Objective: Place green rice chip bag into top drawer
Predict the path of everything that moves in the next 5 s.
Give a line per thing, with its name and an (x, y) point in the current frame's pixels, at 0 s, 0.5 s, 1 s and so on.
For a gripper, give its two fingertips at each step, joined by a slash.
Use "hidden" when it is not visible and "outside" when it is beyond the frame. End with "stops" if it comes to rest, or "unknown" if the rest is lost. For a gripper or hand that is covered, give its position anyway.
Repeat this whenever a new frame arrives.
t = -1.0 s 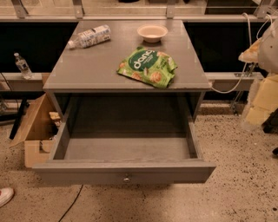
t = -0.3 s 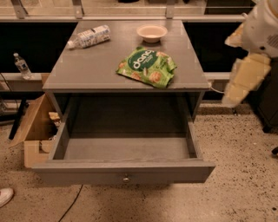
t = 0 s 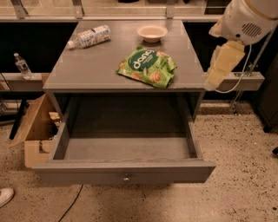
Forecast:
green rice chip bag: (147, 68) (147, 68) (147, 68) (147, 68) (147, 68) (147, 68) (145, 69) (147, 68) (163, 56) (175, 59) (169, 71)
robot gripper: (209, 88)/(210, 33) (189, 73)/(193, 25) (185, 72)/(192, 26) (169, 70)/(182, 29) (158, 71)/(173, 34) (150, 74)/(163, 40) (146, 75)/(157, 52) (149, 74)/(154, 63) (163, 64)/(165, 59) (175, 67)/(176, 62) (170, 80)/(171, 75)

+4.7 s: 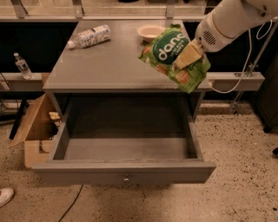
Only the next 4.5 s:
green rice chip bag: (175, 59) (166, 78) (159, 93) (152, 107) (150, 116) (149, 124) (149, 131) (151, 129) (154, 132) (156, 135)
robot gripper: (175, 67)/(176, 62) (167, 86)/(168, 81) (160, 101)/(161, 96) (155, 114)/(156, 110) (152, 123)/(153, 119) (152, 130)/(152, 126) (151, 137)/(152, 133) (153, 135)/(154, 131) (155, 136)/(158, 126) (156, 138)/(161, 123)

